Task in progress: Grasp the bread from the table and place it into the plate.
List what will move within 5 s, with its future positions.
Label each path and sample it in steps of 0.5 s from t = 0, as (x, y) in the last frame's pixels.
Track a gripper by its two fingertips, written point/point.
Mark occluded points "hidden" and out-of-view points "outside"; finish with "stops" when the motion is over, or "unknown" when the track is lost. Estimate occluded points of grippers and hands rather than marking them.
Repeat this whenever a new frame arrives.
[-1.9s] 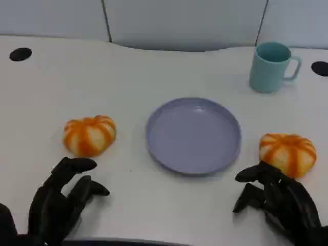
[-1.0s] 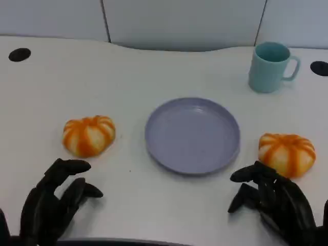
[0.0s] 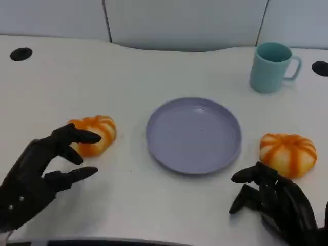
orange striped bread bun: (90, 136) (90, 136) (90, 136) (90, 136) (88, 136) (86, 135) (88, 140) (90, 141) (93, 138) (107, 122) (124, 102)
left gripper: (97, 169)/(101, 138) (98, 167)/(106, 121) (100, 160)/(109, 112) (99, 156)/(109, 117) (95, 155)/(103, 124) (94, 153)/(97, 126) (95, 153)/(100, 128) (97, 152)/(104, 128) (101, 150)/(108, 125) (114, 136)/(122, 113) (130, 120)/(138, 98)
right gripper: (230, 213)/(232, 179) (230, 214)/(232, 181) (233, 214)/(235, 182) (237, 214)/(239, 181) (237, 213)/(241, 182) (239, 215)/(242, 183) (240, 218)/(243, 185) (239, 219)/(242, 186) (238, 219)/(241, 186) (237, 219)/(239, 186) (235, 218)/(237, 185)

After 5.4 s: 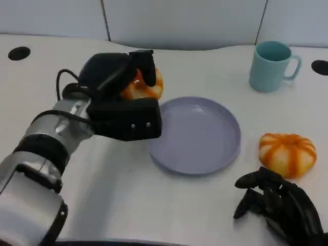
orange striped bread bun: (137, 86) (181, 100) (195, 120) (187, 122) (190, 142) stops
left gripper: (143, 108)/(151, 86) (184, 121)/(195, 101) (197, 137)/(209, 118) (192, 140)/(204, 118) (191, 138)/(212, 104) (186, 135)/(200, 93) (181, 127)/(187, 76) (157, 135)/(161, 82) (132, 152)/(136, 101) (120, 176)/(121, 137) (108, 199)/(106, 173)

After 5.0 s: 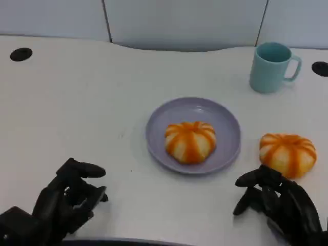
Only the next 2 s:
left gripper: (108, 199)/(106, 173) (103, 192)/(90, 167) (105, 192)/(90, 166) (108, 192)/(94, 166) (109, 192)/(95, 167)
right gripper: (234, 214)/(235, 184) (233, 213)/(236, 182) (233, 208)/(238, 175) (235, 205)/(240, 172) (235, 204)/(240, 171)

